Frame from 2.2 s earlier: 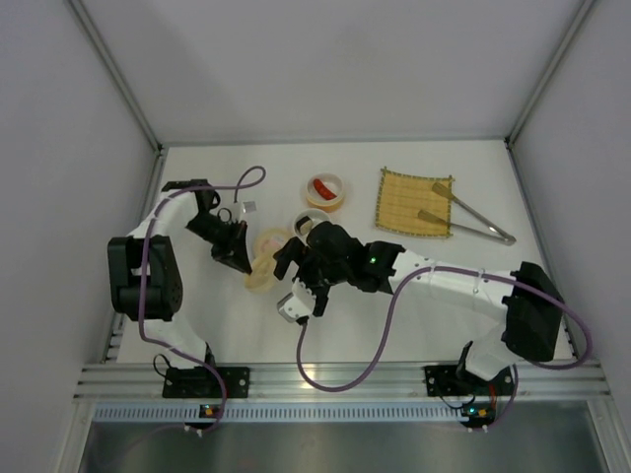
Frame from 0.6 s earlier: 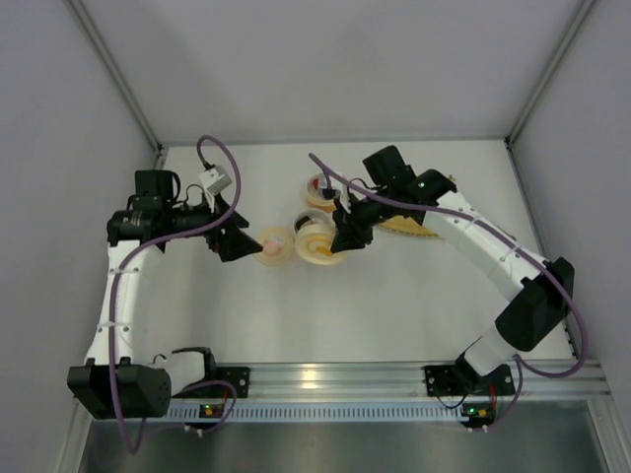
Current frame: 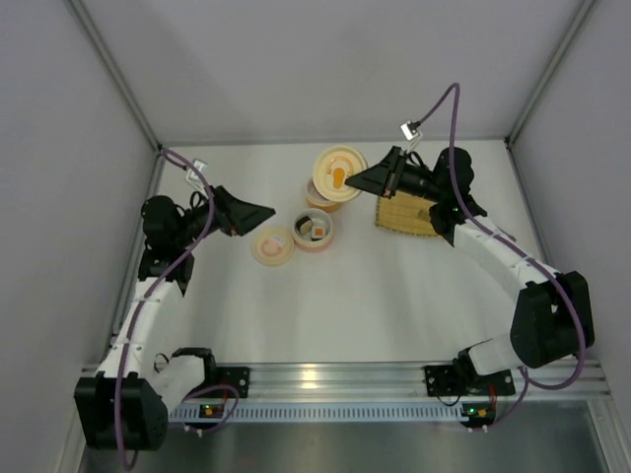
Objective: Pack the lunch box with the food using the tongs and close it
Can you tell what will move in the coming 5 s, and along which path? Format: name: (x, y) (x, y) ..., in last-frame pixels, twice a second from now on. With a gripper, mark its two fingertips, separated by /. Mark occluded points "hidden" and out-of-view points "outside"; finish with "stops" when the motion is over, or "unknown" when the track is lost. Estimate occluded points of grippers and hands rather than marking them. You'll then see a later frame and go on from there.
cream lid with orange tab: (340, 173) (323, 162) (315, 166) (310, 169) (306, 171) (308, 172) (316, 185) (316, 212) (315, 216) stops
robot's left gripper: (262, 207)/(274, 209) (289, 191)/(295, 185) (297, 184)/(299, 180) (299, 183)/(300, 178) (300, 183)/(300, 178) (300, 181)/(300, 179) (304, 191)/(304, 189) (304, 217)/(306, 216) (303, 224)/(305, 223) stops
robot's right gripper: (346, 179)/(347, 180) (328, 170)/(328, 171) (321, 173)/(321, 174) (314, 177)/(315, 179) (313, 178)/(313, 180) (312, 175)/(313, 177) (328, 171)/(334, 178) (357, 181)/(374, 162) (327, 227)/(339, 207) (321, 229)/(335, 209) (321, 225)/(335, 205)

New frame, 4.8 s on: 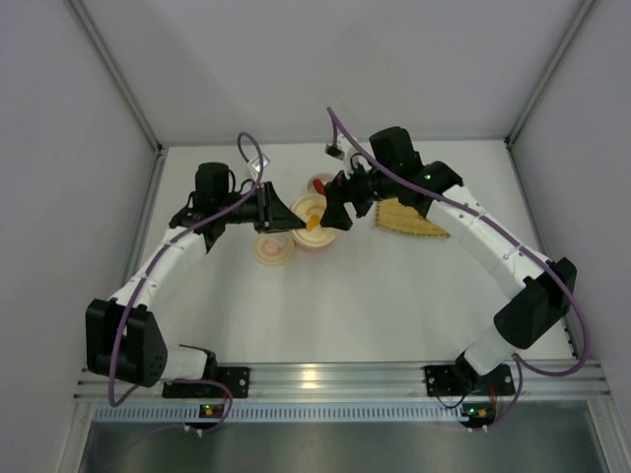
cream lid with orange tab: (315, 219) (317, 221) (315, 226) (314, 231) (308, 229) (302, 223) (302, 221) (302, 220) (303, 220) (305, 211) (314, 194)
robot's left gripper: (303, 225)/(305, 224) (305, 226)/(308, 224) (306, 226)/(308, 224) (306, 230)/(308, 228) (301, 226)/(304, 223) (293, 218)/(295, 214) (293, 217)/(295, 213) (293, 218)/(295, 214) (294, 218)/(296, 215) (293, 217)/(295, 213) (242, 199)/(253, 183)
robot's right gripper: (321, 223)/(336, 201) (319, 227)/(332, 209) (314, 231)/(327, 214) (306, 237)/(309, 232) (319, 218)/(324, 213) (310, 205)/(321, 186) (297, 233)/(307, 213) (301, 224)/(306, 216) (302, 220)/(303, 217) (299, 216)/(300, 215) (319, 171)/(320, 170)

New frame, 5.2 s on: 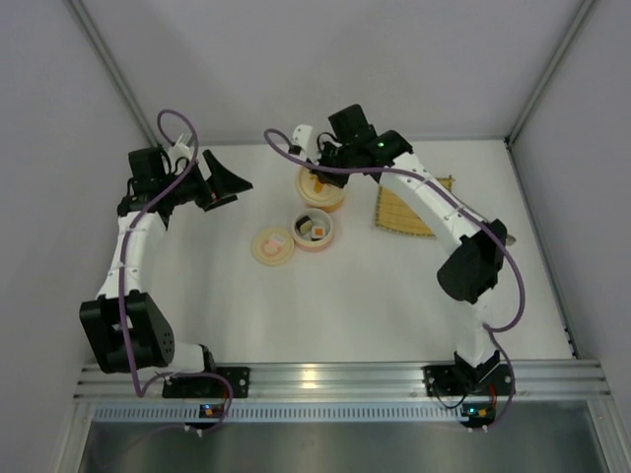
cream lid with orange tab: (320, 184) (324, 184) (325, 183) (323, 181) (323, 182) (326, 184) (332, 187) (334, 193) (336, 199) (351, 229) (357, 270)
orange round container with sausage: (324, 192) (324, 192) (324, 192) (324, 192) (326, 193) (328, 195) (332, 196) (333, 197) (335, 202) (350, 233) (356, 275)
robot's left gripper: (237, 196)/(251, 184) (238, 208)/(250, 195) (237, 210)/(248, 195) (235, 212)/(245, 196) (236, 212)/(245, 196) (237, 213)/(246, 197) (237, 214)/(246, 199) (238, 216)/(247, 200) (238, 216)/(247, 200) (237, 213)/(246, 199) (234, 217)/(246, 205)
robot's right gripper: (320, 180)/(321, 179) (334, 187)/(334, 186) (325, 178)/(326, 177) (322, 178)/(323, 177) (323, 181)/(323, 180) (325, 184)/(326, 182) (331, 185)/(332, 184) (333, 191)/(333, 190) (336, 196)/(336, 195) (352, 226)/(352, 225) (360, 265)/(360, 264)

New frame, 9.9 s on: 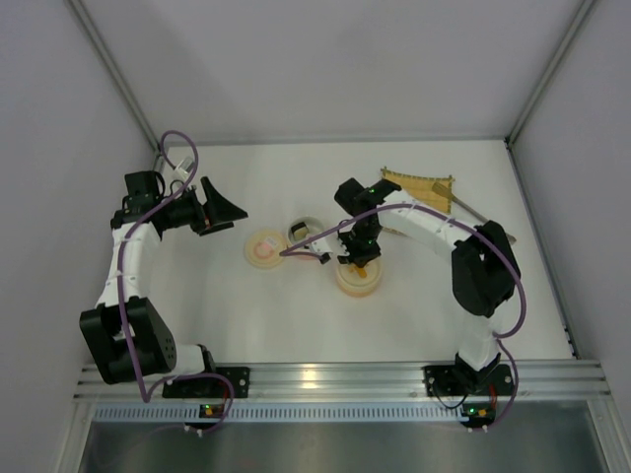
cream lid with orange tab: (359, 271) (359, 275) (367, 269) (380, 260) (383, 259) (390, 254) (394, 253) (402, 252) stops
orange round container with sausage: (358, 275) (358, 279) (366, 274) (379, 265) (382, 264) (389, 259) (392, 258) (400, 258) stops
robot's right gripper: (360, 266)/(360, 265) (361, 270)/(360, 268) (363, 271)/(364, 270) (384, 257)/(385, 256) (378, 258)/(388, 254) (376, 257)/(395, 248) (385, 251)/(395, 249) (404, 245)/(409, 247) (407, 245)/(409, 246) (419, 239)/(421, 241) (415, 232)/(416, 232)

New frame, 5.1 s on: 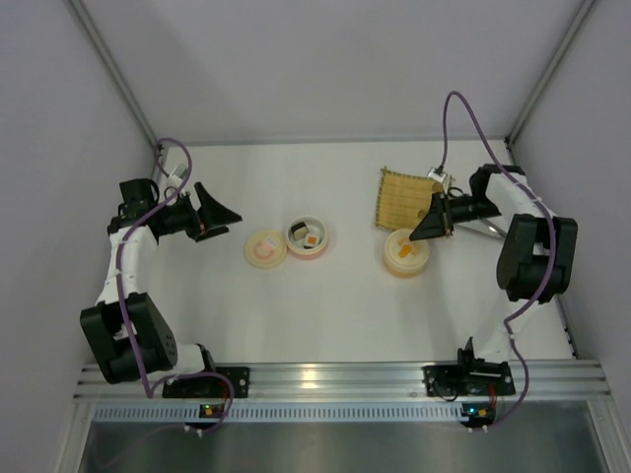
cream lid with pink tab: (265, 248) (265, 248) (265, 248) (265, 248) (265, 248) (264, 250) (262, 274) (264, 280) hidden hidden hidden
robot's left gripper: (228, 228)/(240, 217) (228, 226)/(240, 215) (226, 228)/(240, 217) (223, 232)/(244, 232) (240, 234)/(252, 236) (246, 241)/(247, 241) (245, 270)/(246, 270) (249, 277)/(250, 277) (251, 279)/(252, 279) stops
robot's right gripper: (410, 238)/(411, 238) (407, 248)/(408, 248) (412, 248)/(412, 249) (405, 233)/(406, 234) (364, 242)/(374, 227) (313, 238)/(317, 220) (269, 275)/(271, 258) (264, 291)/(267, 271) (260, 293)/(262, 275) (263, 292)/(264, 274) (265, 299)/(265, 280)

